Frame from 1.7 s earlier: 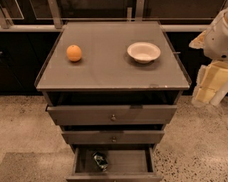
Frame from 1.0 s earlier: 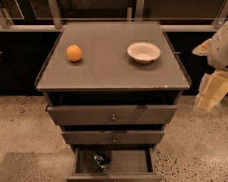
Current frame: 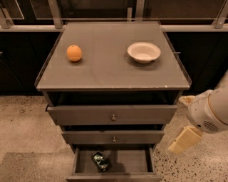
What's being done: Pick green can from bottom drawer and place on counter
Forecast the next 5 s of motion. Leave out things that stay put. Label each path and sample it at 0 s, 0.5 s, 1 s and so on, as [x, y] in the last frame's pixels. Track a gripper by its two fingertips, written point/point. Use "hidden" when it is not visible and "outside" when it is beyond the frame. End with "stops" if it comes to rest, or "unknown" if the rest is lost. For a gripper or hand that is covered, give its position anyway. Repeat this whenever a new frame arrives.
robot gripper: [170, 152]/[179, 99] [164, 153]/[174, 103] [153, 155]/[164, 108] [140, 157]/[152, 112] [128, 162]/[142, 122] [118, 168]/[135, 131] [112, 171]/[130, 136] [111, 176]/[130, 144] [108, 179]/[127, 151] [106, 180]/[125, 153] [107, 179]/[125, 153]

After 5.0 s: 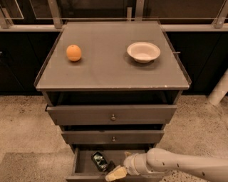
robot gripper: [107, 179]/[125, 153] [104, 178]/[122, 153] [101, 177]/[118, 153] [97, 175]/[114, 152] [94, 174]/[111, 151] [94, 173]/[110, 151] [92, 170]/[110, 149] [91, 168]/[109, 148] [89, 168]/[107, 148] [87, 168]/[106, 149] [89, 164]/[102, 150]

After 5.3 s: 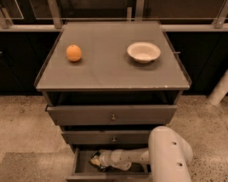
green can: [100, 161] [99, 161] [101, 161] [103, 160] [106, 160] [111, 159] [117, 157] [120, 160] [123, 162] [123, 159] [119, 160]
robot gripper: [90, 161]/[99, 151] [91, 160]/[99, 152] [93, 159]/[100, 152] [96, 159]/[103, 151] [99, 158]/[106, 150] [104, 156]/[111, 148] [109, 154]/[116, 146] [112, 156]/[119, 149] [114, 157]/[121, 150] [114, 155]/[121, 146] [109, 157]/[117, 146]

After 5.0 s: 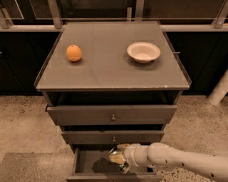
green can: [119, 160] [117, 155] [119, 150] [123, 143] [129, 130] [134, 116] [136, 115] [137, 101] [133, 80] [122, 65] [104, 61]
robot gripper: [109, 157]/[117, 146] [106, 152]/[115, 140] [107, 148]/[116, 135] [111, 142]/[119, 128] [115, 131]/[122, 114] [118, 118]/[126, 98] [120, 117]/[128, 97] [121, 104]/[128, 84] [116, 84]/[121, 63] [106, 69]/[109, 49] [90, 66]/[91, 48]

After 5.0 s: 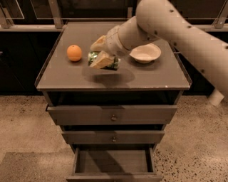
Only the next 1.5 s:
green can: [104, 61] [100, 61] [98, 62] [98, 64]
robot gripper: [90, 66]/[91, 48] [88, 67]/[87, 50] [86, 67]/[85, 50] [86, 70]/[85, 52]

